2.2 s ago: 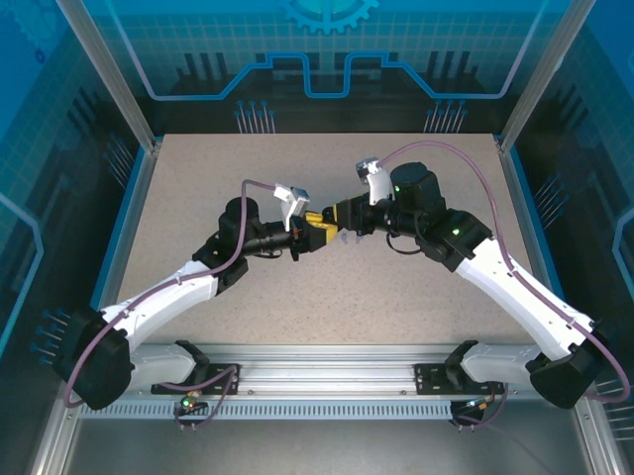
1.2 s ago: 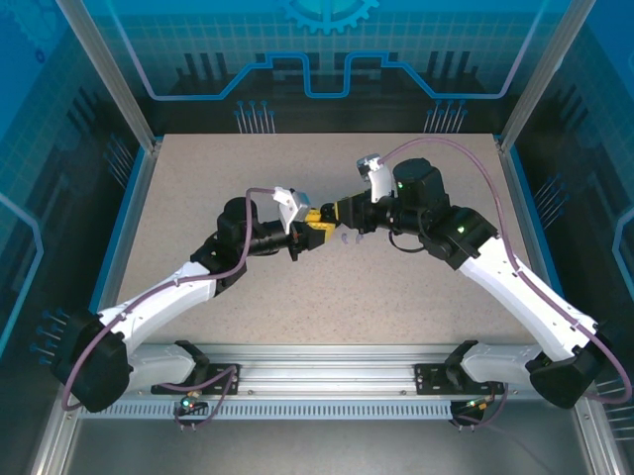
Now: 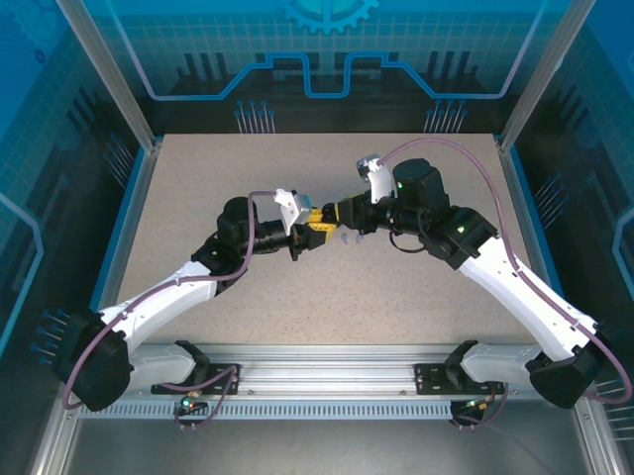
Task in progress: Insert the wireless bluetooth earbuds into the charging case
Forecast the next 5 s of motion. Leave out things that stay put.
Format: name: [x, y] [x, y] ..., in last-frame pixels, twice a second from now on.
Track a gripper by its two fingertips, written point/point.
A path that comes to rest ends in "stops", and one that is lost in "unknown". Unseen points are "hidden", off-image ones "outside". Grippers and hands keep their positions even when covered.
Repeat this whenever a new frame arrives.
robot's right gripper: [337, 207]/[344, 204] [335, 208]/[341, 205] [335, 212]/[341, 209] [332, 214]/[341, 210] [326, 221]/[343, 211] [343, 215]/[359, 206] [350, 215]/[357, 212] [345, 219]/[352, 215] [345, 219]/[352, 215] [344, 220]/[353, 215] [351, 216]/[364, 210]

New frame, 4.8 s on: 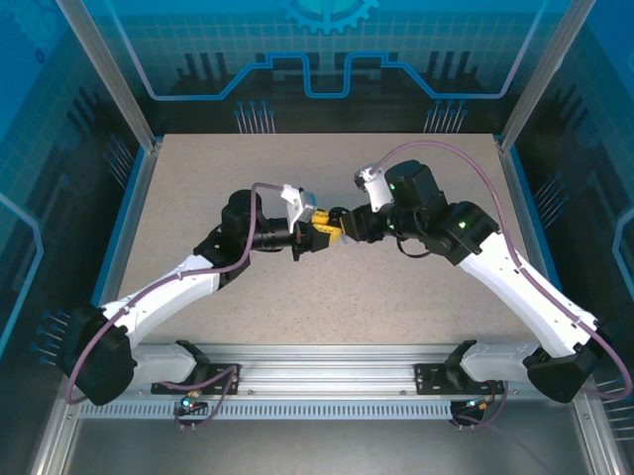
black charging case: [337, 218] [316, 209] [285, 213] [285, 215] [284, 218] stops
black earbud: hidden [320, 211] [290, 214] [289, 216] [289, 219] stops
black earbud: hidden [307, 244] [307, 244] [307, 244] [307, 244] [307, 244] [307, 244] [307, 244] [307, 244] [309, 244] [324, 243]
robot's left gripper: [338, 224]/[340, 230] [315, 213]/[319, 219] [286, 218]/[290, 222] [283, 223]/[287, 227] [283, 224]/[287, 229] stops
robot's right gripper: [344, 221]/[356, 214] [368, 212]/[382, 208] [335, 239]/[348, 235] [298, 241]/[312, 236] [296, 249]/[308, 243] [299, 250]/[311, 244] [300, 249]/[311, 243] [301, 248]/[311, 243] [301, 247]/[311, 243] [305, 245]/[311, 243] [321, 243]/[326, 241]

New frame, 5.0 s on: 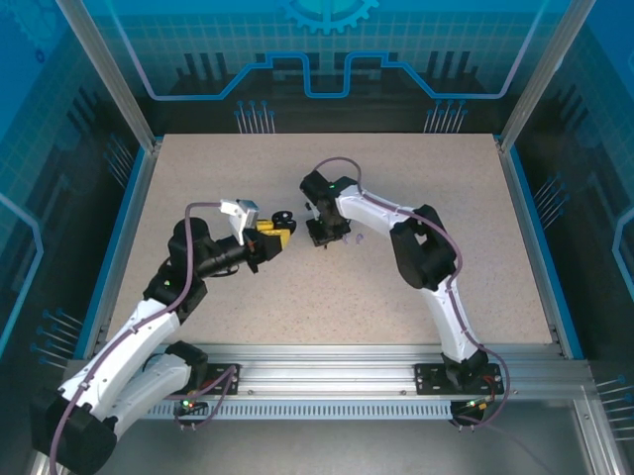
black charging case: [283, 223] [289, 228] [301, 228] [313, 223] [321, 218] [325, 216] stops
black earbud: [288, 224] [294, 228] [306, 228] [318, 223] hidden hidden hidden hidden hidden hidden hidden
robot's left gripper: [284, 228]/[287, 232] [289, 232]/[292, 235] [301, 234]/[304, 237] [311, 226]/[315, 230] [323, 224]/[325, 228] [326, 221]/[328, 225] [327, 220]/[329, 225] [327, 219]/[329, 223] stops
robot's right gripper: [320, 243]/[326, 241] [330, 232]/[335, 231] [341, 212]/[346, 211] [345, 199]/[351, 198] [332, 202]/[338, 199] [327, 207]/[332, 203] [327, 207]/[332, 203] [326, 206]/[332, 202] [325, 206]/[330, 202] [324, 207]/[331, 202] [322, 210]/[331, 204]

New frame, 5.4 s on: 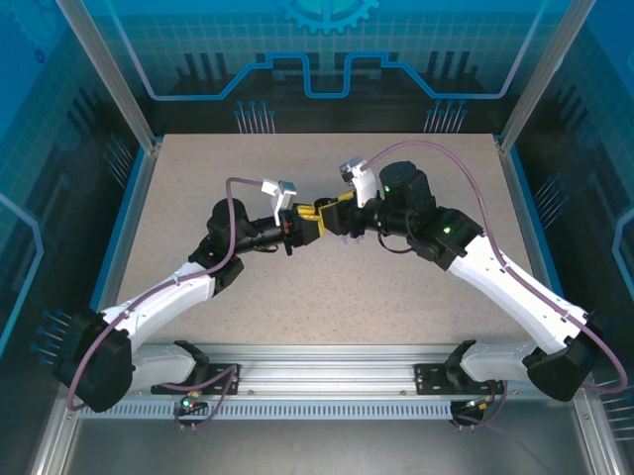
black charging case: [325, 211] [327, 214] [327, 211] [327, 211] [327, 211] [327, 212] [326, 213] [330, 217] [336, 222] [341, 229] [340, 223]
black earbud: hidden hidden hidden hidden hidden [331, 214] [331, 215] [334, 219] [340, 225] hidden hidden
black earbud: hidden hidden hidden hidden hidden hidden [332, 222] [335, 225] [341, 231] hidden hidden
robot's left gripper: [327, 215]/[329, 219] [328, 219]/[330, 223] [328, 216]/[330, 220] [328, 216]/[330, 221] [327, 217]/[330, 221] [327, 217]/[329, 222] [327, 218]/[329, 223] [328, 221]/[330, 226] [338, 234]/[339, 240] [342, 232]/[342, 238] [341, 226]/[343, 231]
robot's right gripper: [321, 211]/[333, 203] [322, 207]/[336, 199] [331, 211]/[346, 201] [331, 217]/[346, 207] [335, 216]/[351, 206] [336, 216]/[353, 206] [340, 215]/[358, 206] [352, 205]/[370, 199] [352, 210]/[368, 206] [345, 212]/[360, 207] [358, 210]/[374, 206]

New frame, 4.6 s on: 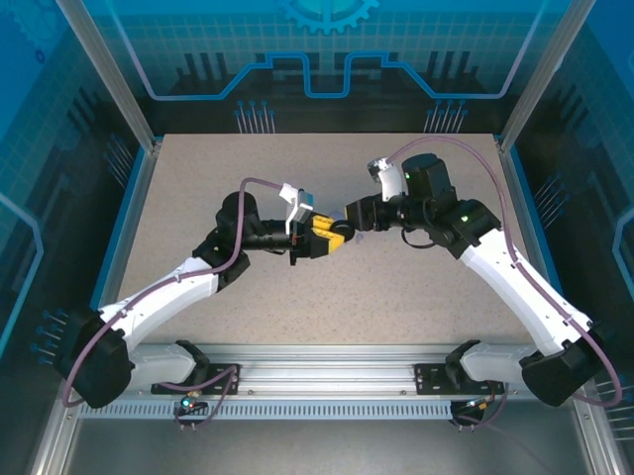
black charging case: [342, 231] [340, 222] [318, 207] [312, 208] [307, 210] [302, 213] [300, 214] [300, 214] [300, 214] hidden hidden
robot's left gripper: [342, 232]/[343, 238] [339, 224]/[341, 228] [317, 211]/[321, 212] [307, 210]/[311, 209] [306, 215]/[310, 214] [299, 218]/[304, 217] [291, 218]/[306, 215] [280, 212]/[297, 211] [300, 204]/[313, 199] [322, 229]/[329, 226] [327, 240]/[333, 236]
robot's right gripper: [346, 212]/[361, 207] [361, 209]/[379, 206] [376, 209]/[394, 207] [377, 210]/[396, 209] [379, 214]/[397, 213] [380, 214]/[398, 213] [380, 215]/[398, 214] [378, 219]/[395, 218] [360, 225]/[376, 225] [348, 204]/[357, 205] [337, 202]/[344, 203]

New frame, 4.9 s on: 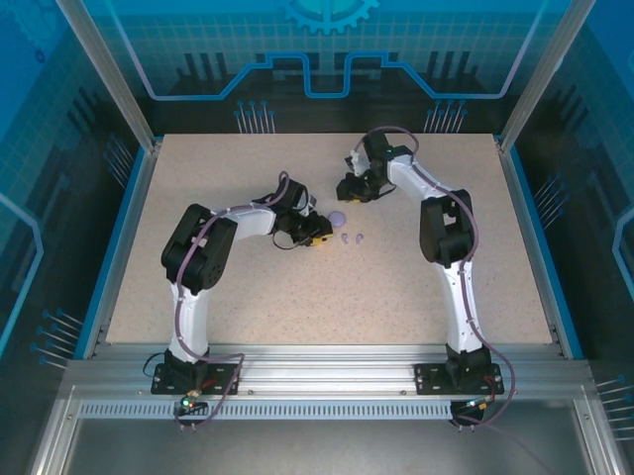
robot's left gripper: [325, 239]/[332, 235] [334, 232]/[340, 228] [333, 231]/[338, 228] [328, 229]/[336, 224] [320, 223]/[330, 217] [325, 220]/[335, 213] [329, 223]/[338, 216] [330, 222]/[338, 216] [333, 220]/[340, 213] [336, 221]/[339, 217] [330, 200]/[334, 198]
robot's right gripper: [338, 200]/[345, 201] [335, 208]/[342, 209] [337, 213]/[344, 214] [341, 216]/[348, 217] [342, 214]/[350, 216] [343, 213]/[350, 215] [343, 215]/[349, 217] [344, 217]/[348, 218] [344, 217]/[347, 218] [345, 219]/[349, 220] [370, 190]/[379, 192]

